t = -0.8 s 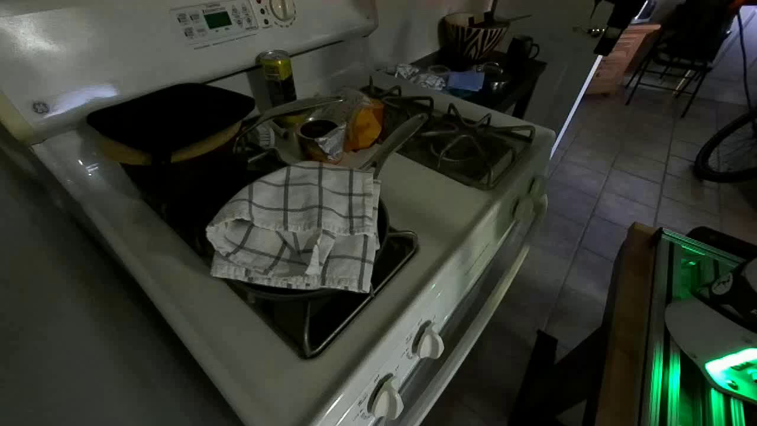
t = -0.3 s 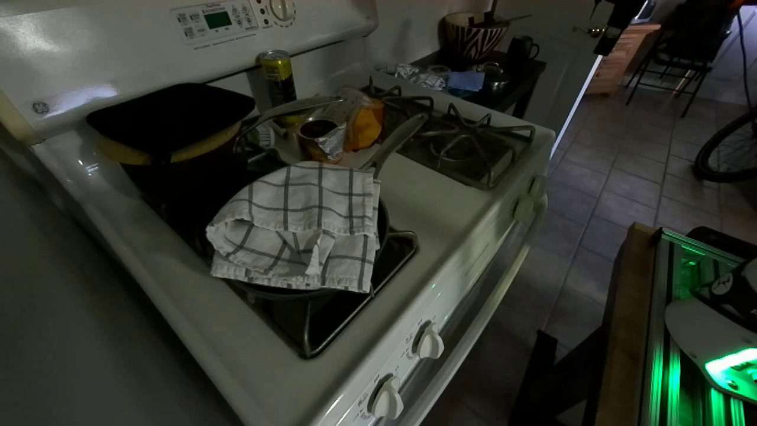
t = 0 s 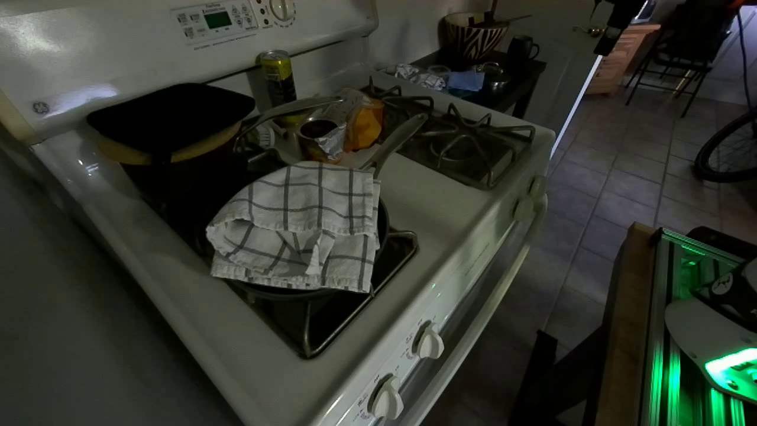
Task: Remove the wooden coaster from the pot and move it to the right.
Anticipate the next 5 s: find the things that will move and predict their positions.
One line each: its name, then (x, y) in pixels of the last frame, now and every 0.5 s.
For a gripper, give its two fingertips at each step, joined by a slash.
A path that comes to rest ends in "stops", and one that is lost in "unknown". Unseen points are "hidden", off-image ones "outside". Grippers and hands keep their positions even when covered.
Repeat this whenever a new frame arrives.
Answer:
gripper: (604, 50)/(600, 55) (603, 50)/(600, 54) outside outside outside outside outside (331, 16)/outside (285, 84)/(252, 63) (257, 105)/(222, 85) (240, 112)/(209, 96)

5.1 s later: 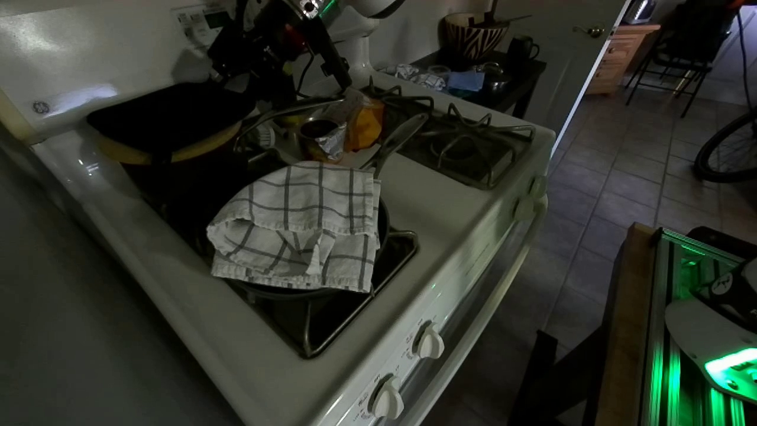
round wooden coaster: (169, 130) (163, 127) (158, 113) (157, 62) (258, 41) (311, 34) (358, 40) (382, 56) (377, 80) (374, 91) (373, 99)
black square pot holder: (173, 116) (164, 110) (158, 91) (158, 35) (266, 19) (320, 16) (364, 24) (385, 43) (379, 69) (375, 81) (373, 89)
gripper: (236, 114)/(208, 99) (224, 110)/(214, 104) (215, 78)/(207, 73) (202, 8)/(194, 1) (306, 7)/(301, 0) (362, 14)/(358, 7) (402, 9)/(399, 2) (420, 50)/(416, 45) (405, 66)/(401, 61) (394, 93)/(391, 89) (406, 93)/(396, 83)

